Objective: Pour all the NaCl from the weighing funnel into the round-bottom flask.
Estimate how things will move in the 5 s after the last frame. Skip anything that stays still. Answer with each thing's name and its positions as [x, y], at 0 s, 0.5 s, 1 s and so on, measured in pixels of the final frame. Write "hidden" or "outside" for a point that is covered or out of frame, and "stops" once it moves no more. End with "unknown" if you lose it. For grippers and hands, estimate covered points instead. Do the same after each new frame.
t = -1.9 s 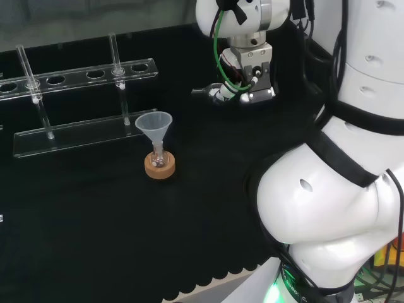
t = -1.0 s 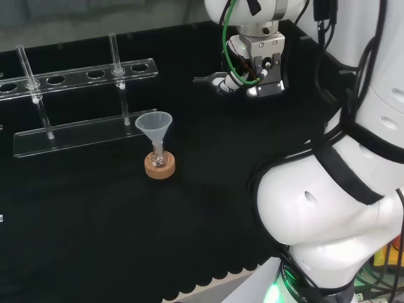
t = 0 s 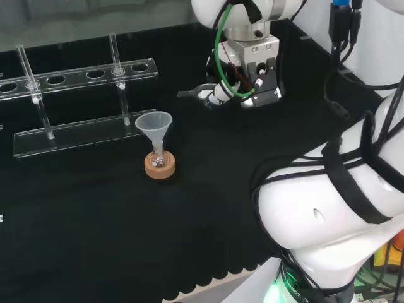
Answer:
clear glass weighing funnel: [200, 93] [192, 98] [189, 101] [187, 104] [183, 104] [180, 104] [180, 104] [181, 104] [177, 105] stops
robot's hand: [211, 100] [203, 104] [201, 105] [199, 107] [196, 106] [195, 105] [195, 104] [194, 104] [189, 105] stops

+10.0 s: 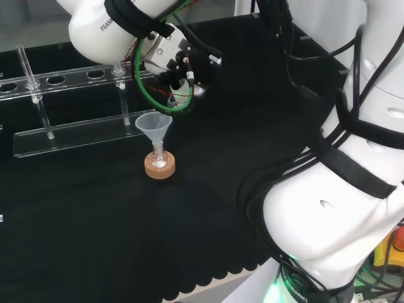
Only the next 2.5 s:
clear glass weighing funnel: [174, 102] [177, 102] [174, 102] [175, 101] [179, 98] [183, 98]
robot's hand: [185, 97] [187, 97] [188, 96] [184, 95] [190, 96] [195, 95]

